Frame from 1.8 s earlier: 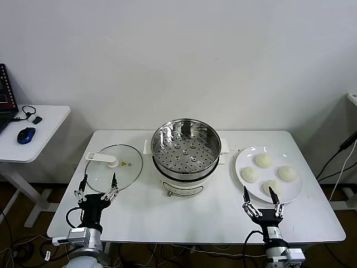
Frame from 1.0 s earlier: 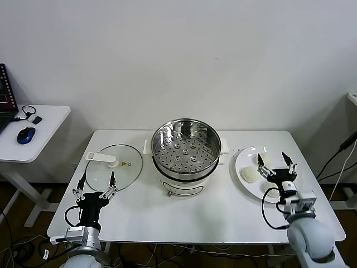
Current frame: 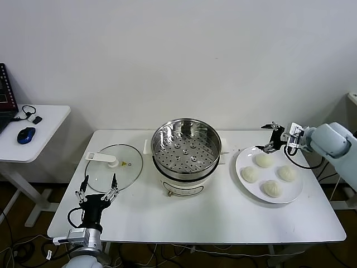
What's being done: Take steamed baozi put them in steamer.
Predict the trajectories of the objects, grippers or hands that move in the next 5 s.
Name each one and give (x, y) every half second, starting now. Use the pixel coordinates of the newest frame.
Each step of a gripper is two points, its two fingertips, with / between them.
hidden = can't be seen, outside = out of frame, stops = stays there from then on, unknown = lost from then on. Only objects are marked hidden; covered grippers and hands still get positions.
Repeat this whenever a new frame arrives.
white baozi: (263, 160) (263, 160) (263, 160) (263, 160) (263, 160) (263, 160) (262, 160) (261, 150) (242, 130) (211, 123) (190, 125)
robot's left gripper: (87, 172)/(114, 171) (90, 174)/(116, 172) (87, 175)/(113, 174) (84, 175)/(110, 174) (84, 175)/(110, 174) (84, 176)/(110, 174) (85, 176)/(110, 175) (82, 174)/(108, 173) (83, 174)/(109, 173) (82, 174)/(108, 173) (80, 175)/(106, 173)
robot's right gripper: (263, 130)/(257, 149) (268, 145)/(271, 163) (267, 143)/(273, 161) (263, 147)/(269, 163) (264, 152)/(270, 168) (263, 153)/(268, 169) (263, 156)/(266, 168) (263, 145)/(266, 157) (239, 121)/(247, 134) (202, 116)/(215, 126) (181, 121)/(196, 125)

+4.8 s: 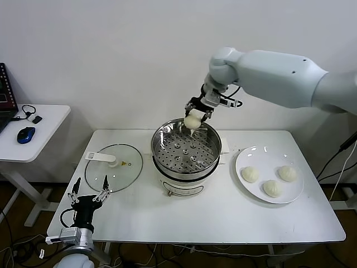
white baozi: (192, 122) (188, 130) (184, 136) (183, 135) stops
robot's right gripper: (185, 118)/(200, 123) (180, 128)/(195, 131) (177, 134)/(191, 136) (176, 131)/(192, 135) (175, 128)/(193, 134) (187, 132)/(208, 139) (221, 130)/(234, 148) (249, 147)/(257, 165) (256, 155)/(262, 173) (253, 163)/(258, 180) (249, 166)/(253, 182)

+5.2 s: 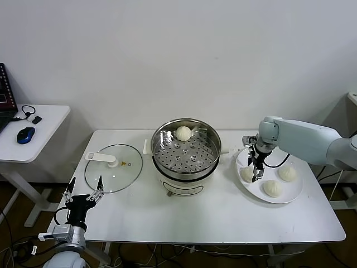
white baozi: (249, 174) (249, 173) (250, 172) (246, 161) (230, 147) (206, 147) (183, 147) (171, 148) (168, 150) stops
robot's left gripper: (75, 175)/(101, 173) (75, 175)/(101, 173) (76, 175)/(102, 173) (76, 173)/(102, 171) (77, 169)/(104, 169) (79, 169)/(105, 168) (79, 169)/(106, 169) (79, 169)/(105, 169) (77, 169)/(104, 168) stops
robot's right gripper: (249, 166)/(253, 183) (249, 168)/(252, 182) (250, 168)/(253, 180) (248, 158)/(251, 169) (229, 132)/(233, 144) (198, 129)/(201, 141) (177, 139)/(180, 151) (169, 145)/(170, 156) (166, 142)/(168, 158) (173, 136)/(176, 153) (203, 134)/(210, 151)

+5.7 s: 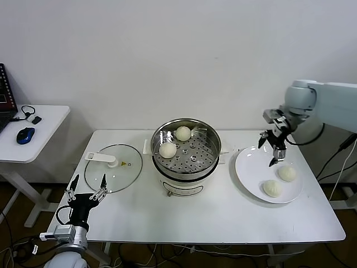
white baozi: (272, 188) (272, 188) (272, 188) (272, 188) (272, 188) (272, 188) (271, 185) (261, 169) (236, 142) (209, 138) (191, 146)
robot's right gripper: (260, 149)/(270, 168) (274, 167)/(284, 186) (274, 177)/(283, 196) (271, 177)/(279, 196) (270, 180)/(278, 199) (270, 181)/(278, 199) (271, 181)/(277, 195) (262, 164)/(269, 178) (234, 137)/(244, 151) (205, 133)/(219, 144) (185, 142)/(201, 148)

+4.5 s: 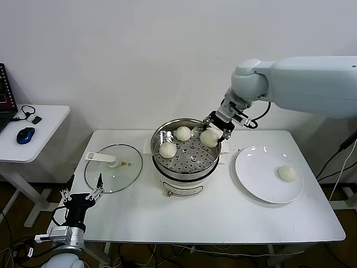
white baozi: (209, 138) (191, 146) (186, 158) (187, 164) stops
robot's left gripper: (73, 172)/(101, 171) (72, 172)/(99, 171) (70, 172)/(98, 170) (70, 172)/(97, 170) (70, 171)/(97, 169) (69, 171)/(96, 169) (70, 171)/(98, 169) (70, 174)/(97, 172) (70, 175)/(97, 174) (69, 179)/(96, 177) (67, 180)/(94, 178)
robot's right gripper: (205, 133)/(219, 144) (185, 142)/(201, 148) (178, 157)/(194, 160) (180, 163)/(196, 166) (177, 161)/(198, 165) (188, 150)/(209, 156) (220, 138)/(235, 154) (261, 141)/(273, 159) (284, 151)/(295, 168) (287, 158)/(297, 175) (287, 162)/(296, 179)

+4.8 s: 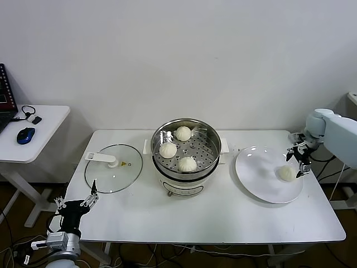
white baozi: (287, 173) (287, 173) (287, 173) (287, 172) (284, 166) (259, 149) (233, 133) (216, 134) (206, 139) (203, 143) (200, 147)
robot's left gripper: (67, 180)/(94, 178) (67, 180)/(95, 178) (67, 180)/(95, 178) (67, 181)/(95, 178) (68, 180)/(95, 178) (71, 178)/(98, 177) (74, 175)/(100, 174) (72, 173)/(99, 172) stops
robot's right gripper: (288, 161)/(297, 178) (287, 163)/(295, 180) (286, 167)/(293, 184) (286, 166)/(292, 180) (288, 161)/(295, 175) (274, 140)/(282, 155) (238, 125)/(243, 141) (215, 128)/(219, 143) (205, 134)/(209, 149) (202, 140)/(205, 154) (199, 138)/(204, 155)

